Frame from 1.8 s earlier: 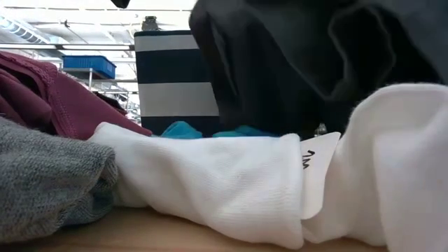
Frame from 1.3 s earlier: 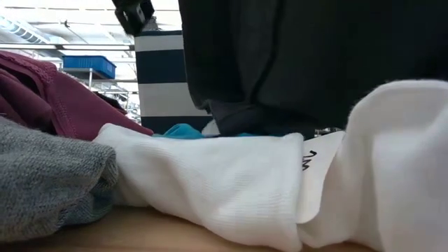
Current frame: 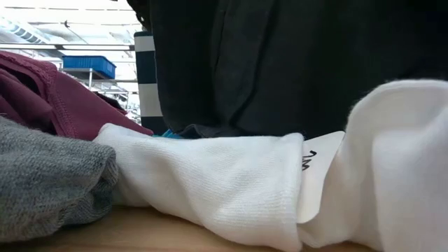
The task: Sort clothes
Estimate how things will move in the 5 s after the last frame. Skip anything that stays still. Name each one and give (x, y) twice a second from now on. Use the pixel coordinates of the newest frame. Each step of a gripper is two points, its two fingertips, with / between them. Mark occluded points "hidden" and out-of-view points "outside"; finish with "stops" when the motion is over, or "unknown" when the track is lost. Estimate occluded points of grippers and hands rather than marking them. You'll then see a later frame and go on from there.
black pants: (301, 56) (299, 54) (299, 52) (301, 52) (301, 52) (307, 54) (316, 55) (317, 51) (320, 49) stops
robot's left gripper: outside outside outside outside outside outside outside outside (151, 54)/(135, 39) (188, 9)/outside (188, 21)/(186, 10)

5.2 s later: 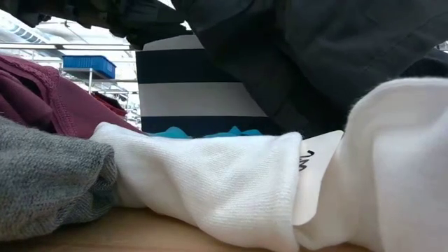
black pants: (322, 46) (323, 46) (323, 46) (322, 42) (245, 46) (270, 59) (268, 61) (267, 62) (265, 63) stops
robot's left gripper: (188, 24)/(186, 13) (190, 11)/outside outside outside outside outside outside outside outside outside outside

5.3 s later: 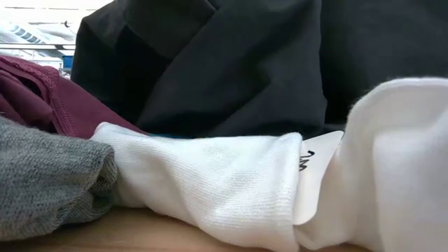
black pants: (262, 64) (262, 67) (264, 68) (266, 68) (266, 64) (266, 61) (266, 59) (264, 59) (261, 59) (257, 57) (303, 20)

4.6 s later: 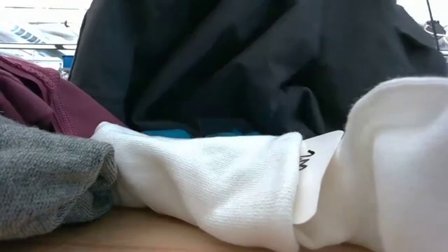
black pants: (255, 56) (315, 11) (238, 8) (227, 18) hidden hidden hidden hidden hidden hidden hidden
navy and white striped basket: hidden (228, 91) (228, 91) (228, 91) (228, 91) (223, 90) (217, 89) stops
robot's left gripper: outside outside outside outside (250, 60)/(250, 60) (232, 105)/(233, 105) (229, 85)/(228, 87) (226, 16)/(228, 14) outside outside (150, 12)/outside
robot's right gripper: outside outside outside outside outside outside outside outside outside outside (291, 79)/(293, 95)

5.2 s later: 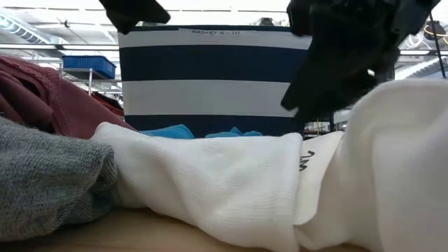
blue drawstring shorts: (214, 141) (214, 141) (219, 131) (225, 122) (220, 106) (212, 102) (215, 100) (209, 100) (204, 114) (192, 120) (191, 120)
robot's left gripper: (172, 12)/outside (187, 33)/(180, 11) (199, 28)/(192, 7) (204, 25)/(198, 4) (210, 28)/(212, 9) (204, 39)/(207, 29) (195, 52)/(196, 48) (196, 49)/(200, 47) (196, 52)/(196, 52) (183, 68)/(183, 68) (184, 68)/(184, 68)
robot's right gripper: (285, 108)/(292, 125) (298, 137)/(309, 152) (276, 133)/(292, 154) (255, 131)/(256, 132) (234, 52)/(234, 52) (216, 38)/(216, 38) (208, 30)/(208, 30) (208, 30)/(208, 30) (229, 56)/(231, 62) (263, 96)/(272, 117) (232, 145)/(243, 160)

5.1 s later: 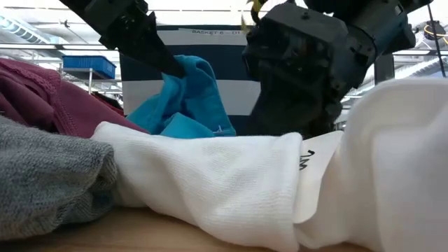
blue drawstring shorts: (191, 120) (207, 101) (217, 64) (220, 55) (232, 57) (230, 59) (236, 54) (227, 63) (238, 70) (227, 64) (227, 1)
robot's left gripper: (184, 68)/(184, 68) (199, 46)/(199, 46) outside outside outside outside outside outside outside outside outside
robot's right gripper: (235, 156)/(245, 168) (253, 110)/(253, 110) outside outside outside outside outside outside outside outside outside

